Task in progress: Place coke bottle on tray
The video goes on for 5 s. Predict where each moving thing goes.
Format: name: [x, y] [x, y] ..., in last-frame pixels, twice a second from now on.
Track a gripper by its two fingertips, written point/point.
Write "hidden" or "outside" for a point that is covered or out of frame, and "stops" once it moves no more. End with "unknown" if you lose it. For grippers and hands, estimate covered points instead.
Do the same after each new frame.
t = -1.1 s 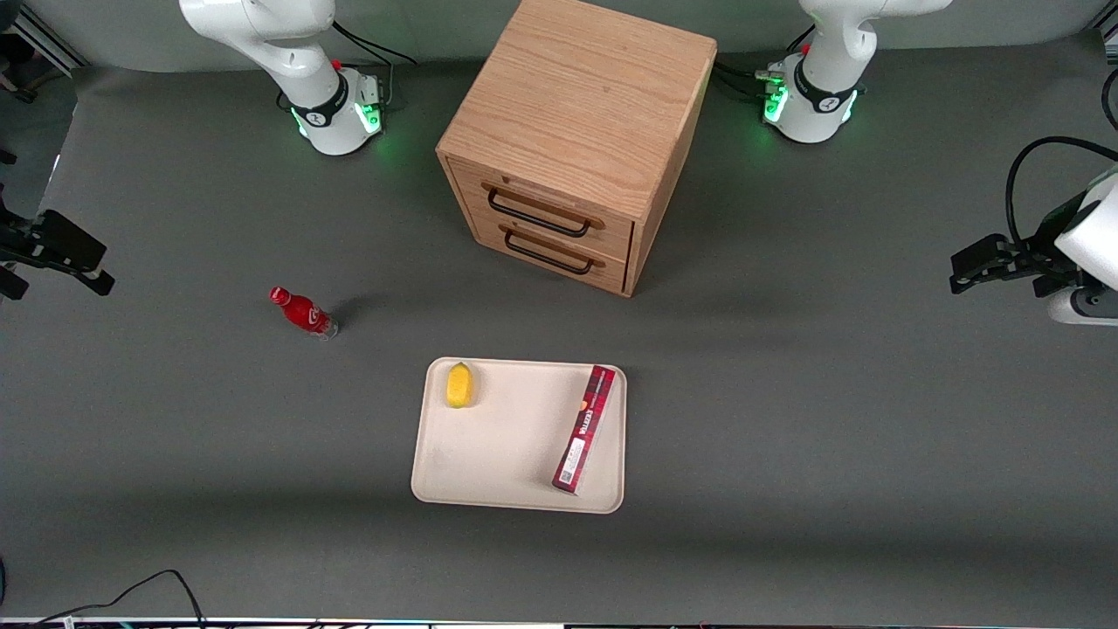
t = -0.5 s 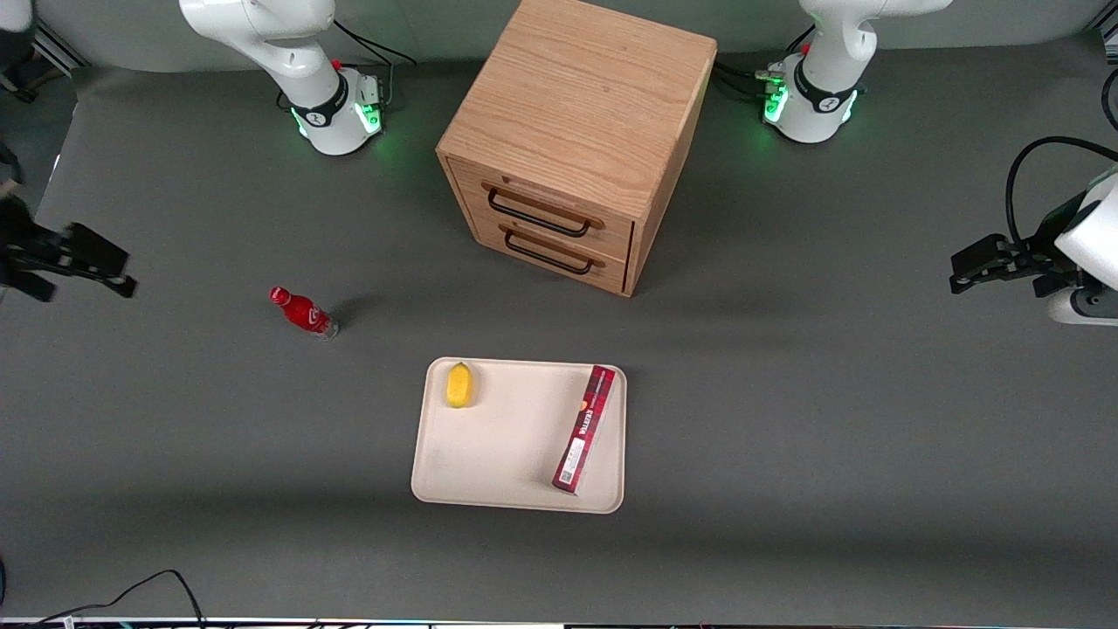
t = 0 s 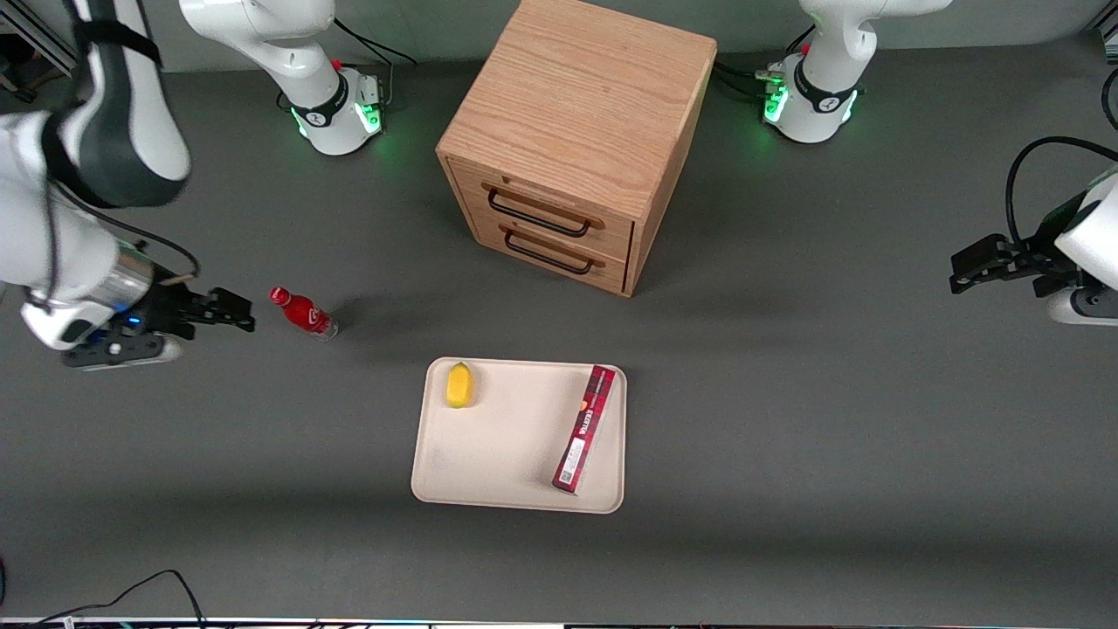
red coke bottle: [304, 313] [304, 313] [304, 313] [308, 317] [322, 344] [389, 412] [427, 446] [442, 457] stops
gripper: [196, 334]/[251, 327] [261, 323]/[308, 317] [270, 302]/[300, 298] [277, 300]/[295, 298] [285, 325]/[301, 323] [364, 399]/[383, 398] [396, 441]/[413, 441] [416, 436]/[432, 437] [392, 433]/[436, 435] [295, 404]/[358, 406] [54, 270]/[135, 269]

